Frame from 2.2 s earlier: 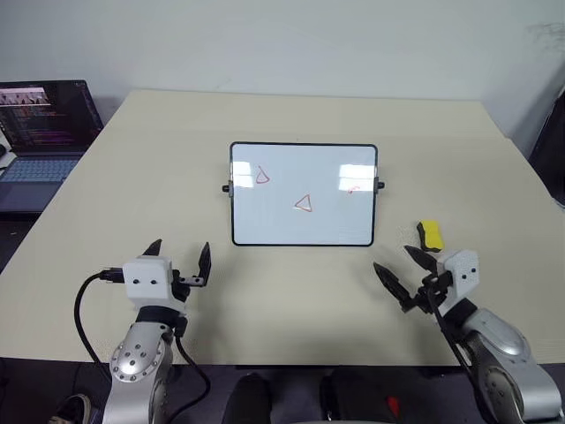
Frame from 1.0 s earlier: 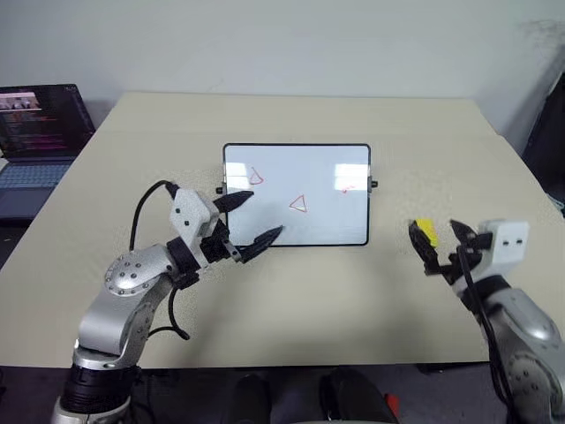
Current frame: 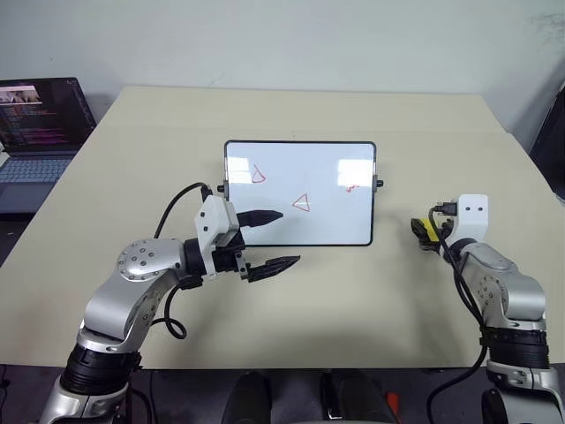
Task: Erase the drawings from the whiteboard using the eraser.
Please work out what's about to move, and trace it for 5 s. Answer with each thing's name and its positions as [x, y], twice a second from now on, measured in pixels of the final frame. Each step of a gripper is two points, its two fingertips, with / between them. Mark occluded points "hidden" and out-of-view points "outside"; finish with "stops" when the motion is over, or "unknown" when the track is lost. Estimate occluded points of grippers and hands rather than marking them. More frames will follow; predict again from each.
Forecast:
right gripper: [412, 219]/[448, 219] [414, 224]/[449, 224] [411, 228]/[445, 228] [408, 227]/[441, 229] [408, 219]/[439, 223] [409, 221]/[440, 224] [410, 222]/[441, 223] [411, 223]/[442, 222] [417, 216]/[449, 215] [422, 207]/[456, 205] [400, 218]/[434, 213]

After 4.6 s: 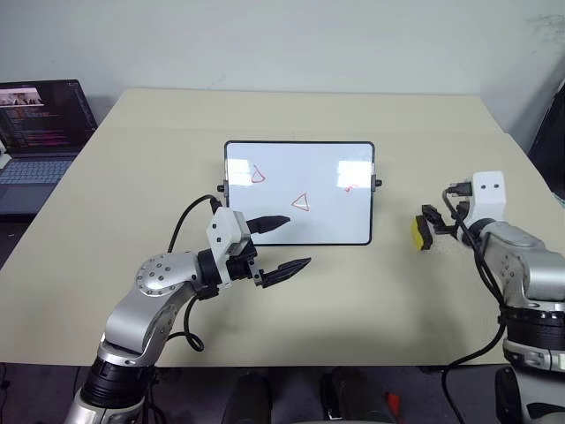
yellow and black eraser: [422, 232] [426, 232] [432, 234] [436, 237] [435, 235] [436, 231] [433, 226] [429, 222] [410, 217] [356, 205] [289, 185]
left gripper: [290, 218]/[312, 258] [290, 221]/[311, 260] [286, 221]/[308, 261] [270, 225]/[295, 261] [270, 225]/[298, 259] [275, 223]/[303, 258] [268, 223]/[296, 256] [262, 222]/[289, 255] [251, 207]/[278, 239] [234, 203]/[260, 235] [216, 208]/[244, 238]
right gripper: [423, 205]/[458, 202] [395, 222]/[428, 216] [407, 233]/[441, 228] [419, 222]/[454, 218] [423, 220]/[456, 217] [424, 221]/[452, 220] [419, 216]/[445, 216] [414, 212]/[437, 213] [393, 210]/[416, 209] [337, 202]/[359, 195] [273, 187]/[292, 175]

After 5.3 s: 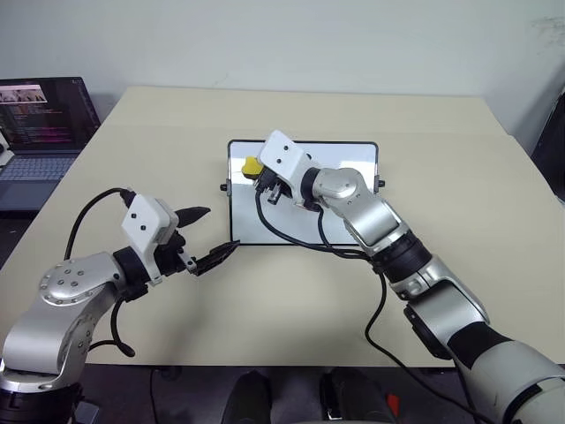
yellow and black eraser: [256, 170] [261, 178] [262, 166] [267, 168] [274, 170] [272, 174] [280, 172] [288, 171] [298, 174] [312, 193] [310, 199]
left gripper: [211, 209]/[240, 240] [212, 208]/[242, 238] [218, 208]/[247, 239] [220, 207]/[249, 238] [223, 206]/[252, 238] [225, 208]/[254, 238] [227, 208]/[255, 239] [228, 208]/[255, 240] [232, 210]/[257, 243] [241, 215]/[262, 249] [242, 219]/[263, 253]
right gripper: [244, 175]/[262, 163] [252, 185]/[267, 171] [253, 173]/[268, 158] [259, 175]/[272, 160] [266, 178]/[277, 162] [265, 182]/[275, 165] [271, 180]/[284, 165] [278, 178]/[292, 164] [288, 181]/[303, 168] [303, 200]/[318, 185] [302, 206]/[315, 191]

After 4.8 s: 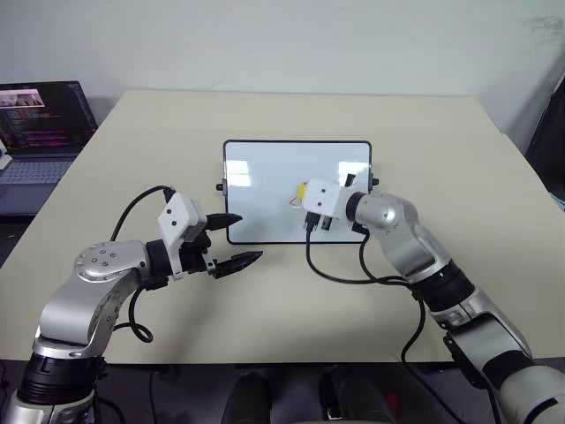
yellow and black eraser: [309, 194] [313, 207] [318, 217] [310, 214] [302, 210] [301, 190] [301, 211] [317, 196] [359, 184] [359, 190] [353, 198]
left gripper: [243, 217]/[263, 252] [242, 221]/[263, 254] [242, 221]/[263, 254] [243, 221]/[263, 254] [243, 221]/[264, 254] [244, 222]/[265, 255] [244, 222]/[265, 255] [249, 216]/[270, 251] [266, 211]/[284, 249] [270, 211]/[287, 249] [270, 213]/[288, 250]
right gripper: [300, 201]/[314, 186] [304, 214]/[317, 198] [310, 225]/[321, 208] [302, 222]/[313, 205] [294, 218]/[305, 201] [293, 198]/[305, 181] [294, 220]/[305, 202] [304, 201]/[322, 187] [348, 187]/[366, 176] [348, 194]/[366, 183] [342, 203]/[359, 191]

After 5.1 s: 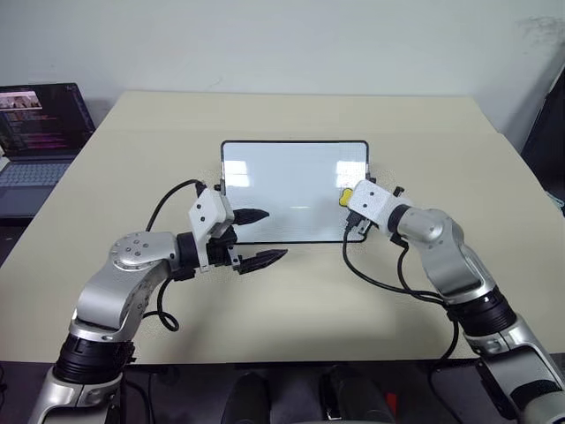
yellow and black eraser: [351, 200] [352, 192] [352, 191] [355, 185] [354, 189] [356, 197] [353, 190] [349, 200] [399, 234] [419, 240] [420, 241]
left gripper: [270, 214]/[288, 250] [271, 215]/[289, 252] [271, 217]/[289, 253] [272, 218]/[290, 254] [274, 220]/[290, 256] [275, 220]/[292, 257] [277, 222]/[294, 259] [280, 221]/[297, 258] [313, 229]/[321, 273] [337, 237]/[337, 284] [338, 238]/[338, 284]
right gripper: [341, 205]/[358, 193] [341, 197]/[358, 185] [341, 196]/[358, 184] [344, 191]/[361, 178] [343, 194]/[360, 182] [344, 201]/[362, 189] [341, 194]/[359, 182] [335, 203]/[354, 192] [385, 231]/[406, 225] [406, 230]/[428, 228] [405, 233]/[434, 229]

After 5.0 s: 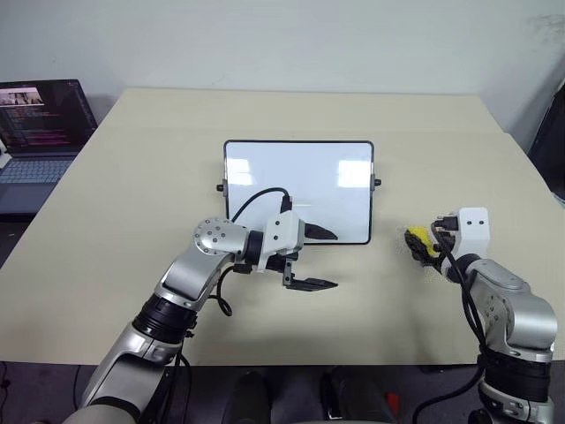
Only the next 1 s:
left gripper: [338, 238]/[338, 284] [252, 188]/[282, 215] [155, 217]/[200, 219]
right gripper: [405, 233]/[434, 229] [370, 224]/[406, 212] [367, 235]/[403, 231]

